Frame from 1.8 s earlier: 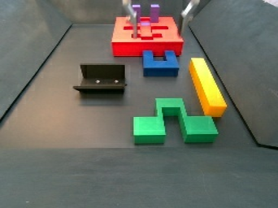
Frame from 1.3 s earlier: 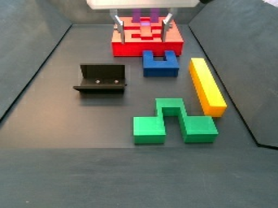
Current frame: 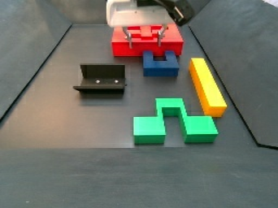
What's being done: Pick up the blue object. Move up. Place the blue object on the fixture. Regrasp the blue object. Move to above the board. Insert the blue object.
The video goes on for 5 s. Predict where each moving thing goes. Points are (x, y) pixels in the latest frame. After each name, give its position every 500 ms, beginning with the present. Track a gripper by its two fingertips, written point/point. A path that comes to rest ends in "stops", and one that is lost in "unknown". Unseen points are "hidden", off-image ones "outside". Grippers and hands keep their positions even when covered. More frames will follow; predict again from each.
blue U-shaped block: (161, 64) (161, 64) (161, 64) (161, 64) (161, 64) (161, 63) (161, 61) (162, 60) (164, 50) (165, 43) (163, 39)
gripper: (130, 46)/(156, 44) (133, 56)/(157, 55) (133, 60)/(158, 58) (133, 58)/(157, 57) (133, 58)/(158, 56) (140, 55)/(151, 55) (141, 54)/(152, 54) (143, 53)/(154, 53) (142, 40)/(154, 40) stops

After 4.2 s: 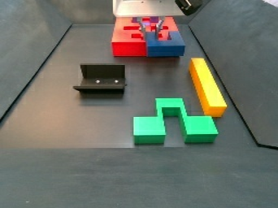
blue U-shaped block: (165, 45) (164, 41) (162, 37) (152, 31) (141, 30) (130, 33) (120, 40) (112, 46) (105, 50) (98, 60) (98, 64)
gripper: (143, 38)/(155, 38) (144, 39)/(155, 39) (142, 35)/(155, 35) (128, 23)/(141, 23) (117, 20)/(131, 18) (102, 16)/(117, 15) (91, 21)/(108, 22) (88, 31)/(104, 29) (80, 35)/(96, 33) (74, 47)/(89, 47) (74, 53)/(88, 52)

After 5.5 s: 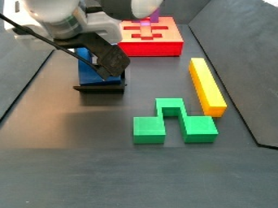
blue U-shaped block: (99, 66) (105, 69) stops
gripper: (76, 55)/(91, 54) (71, 56)/(102, 53) (60, 28)/(95, 25) (54, 18)/(89, 15) (47, 17)/(82, 16) (37, 24)/(75, 25) (35, 30)/(75, 31) (60, 36)/(96, 37) (67, 42)/(101, 44) (71, 48)/(104, 49) (75, 53)/(107, 54)

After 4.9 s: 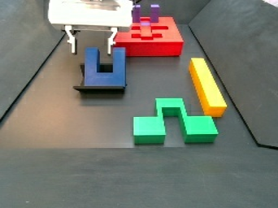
blue U-shaped block: (105, 69) (105, 69) (107, 69) (109, 68) (109, 68) (105, 40) (101, 12) hidden hidden hidden hidden
gripper: (75, 53)/(107, 54) (77, 56)/(109, 57) (85, 57)/(105, 57) (89, 57)/(103, 58) (89, 58)/(103, 58) (90, 56)/(104, 56) (78, 12)/(95, 13) outside outside outside outside

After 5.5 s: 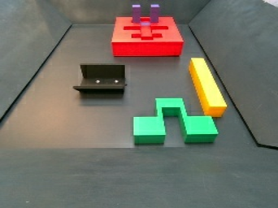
blue U-shaped block: hidden hidden (154, 5) (151, 13) (149, 19) (152, 21) (151, 20) (149, 17) (148, 18) (147, 20) (149, 13)
gripper: outside outside outside (130, 6)/(141, 6) (131, 8)/(143, 8) (132, 10)/(144, 10) (133, 9)/(145, 9) (129, 6)/(141, 6) (130, 5)/(142, 5) (127, 11)/(139, 10) outside

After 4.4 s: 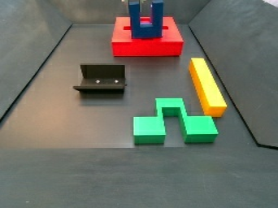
blue U-shaped block: (146, 21) (149, 13) (149, 13) (149, 14) (148, 17) (147, 19) (148, 21) (148, 22) (149, 24) (148, 29) (147, 34)
gripper: (127, 11)/(139, 10) (129, 2)/(141, 3) (129, 1)/(142, 1) (129, 4)/(141, 4) (128, 7)/(140, 7) (128, 9)/(140, 9) (129, 10)/(140, 10) (128, 10)/(140, 10) (130, 13)/(142, 13) (130, 22)/(141, 22) (129, 25)/(140, 25)

